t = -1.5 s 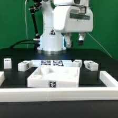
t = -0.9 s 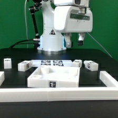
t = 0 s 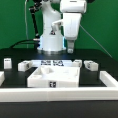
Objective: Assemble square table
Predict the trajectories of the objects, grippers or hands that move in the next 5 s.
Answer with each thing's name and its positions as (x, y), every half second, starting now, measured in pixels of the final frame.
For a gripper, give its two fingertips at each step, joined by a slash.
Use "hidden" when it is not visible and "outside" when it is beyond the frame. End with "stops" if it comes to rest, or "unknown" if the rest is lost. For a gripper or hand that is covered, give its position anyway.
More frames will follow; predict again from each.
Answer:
white square tabletop: (56, 77) (56, 77) (56, 77) (56, 77) (56, 77) (55, 78) (57, 79) (60, 79) (67, 80) (79, 80) (84, 81)
gripper: (71, 52)/(71, 49) (67, 61)/(67, 57) (62, 71)/(63, 65) (62, 76)/(63, 69) (62, 75)/(63, 71) (63, 73)/(63, 73) (63, 73)/(63, 73) (63, 73)/(63, 72) (67, 74)/(67, 73) (78, 75)/(78, 74) (82, 76)/(82, 75)

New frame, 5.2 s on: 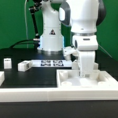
gripper: (82, 76)/(82, 75) (82, 77)/(81, 71) (83, 69)/(84, 63) (83, 68)/(86, 63) (86, 65)/(95, 62) (85, 65)/(99, 62) (89, 65)/(102, 62) (89, 64)/(102, 61) (89, 65)/(102, 62) (88, 65)/(101, 62) (87, 67)/(100, 64)

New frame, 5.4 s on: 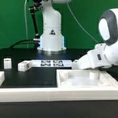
white table leg: (91, 65) (91, 65) (91, 64) (91, 55) (90, 54) (87, 50) (88, 53) (88, 56) (89, 59) (94, 61) (101, 61)
gripper: (87, 68)/(100, 65) (90, 67)/(96, 66) (91, 66)/(97, 65) (89, 54)/(95, 53) (90, 56)/(96, 54) (85, 49)/(92, 47) (85, 51)/(92, 50) (84, 51)/(92, 51) (87, 55)/(94, 54) (89, 56)/(97, 55) (101, 56)/(108, 55)

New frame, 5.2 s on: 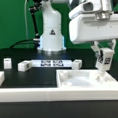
white table leg: (105, 61) (106, 64) (107, 67) (107, 69) (107, 71) (107, 72) stops
gripper: (102, 56)/(109, 55) (104, 60)/(112, 59) (105, 62)/(112, 61) (104, 63)/(112, 62) (104, 66)/(112, 65) (103, 67)/(111, 66) (99, 67)/(113, 65) (98, 67)/(115, 65) (98, 64)/(115, 62) (99, 65)/(116, 61) (99, 66)/(116, 60)

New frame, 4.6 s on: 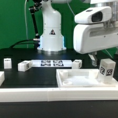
gripper: (98, 65)/(115, 60) (98, 66)/(115, 60) (96, 68)/(114, 62) (100, 67)/(109, 64) (99, 67)/(108, 65) (101, 66)/(111, 66) (103, 65)/(112, 67) (105, 65)/(113, 68) (99, 64)/outside (98, 66)/outside (97, 69)/outside

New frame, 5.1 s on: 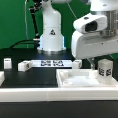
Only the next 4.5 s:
gripper: (97, 69)/(117, 65) (99, 70)/(115, 64) (102, 68)/(110, 66) (101, 68)/(110, 66) (100, 67)/(110, 67) (101, 67)/(110, 68) (102, 67)/(110, 69) (103, 66)/(111, 69) (99, 66)/(117, 70) (98, 67)/outside

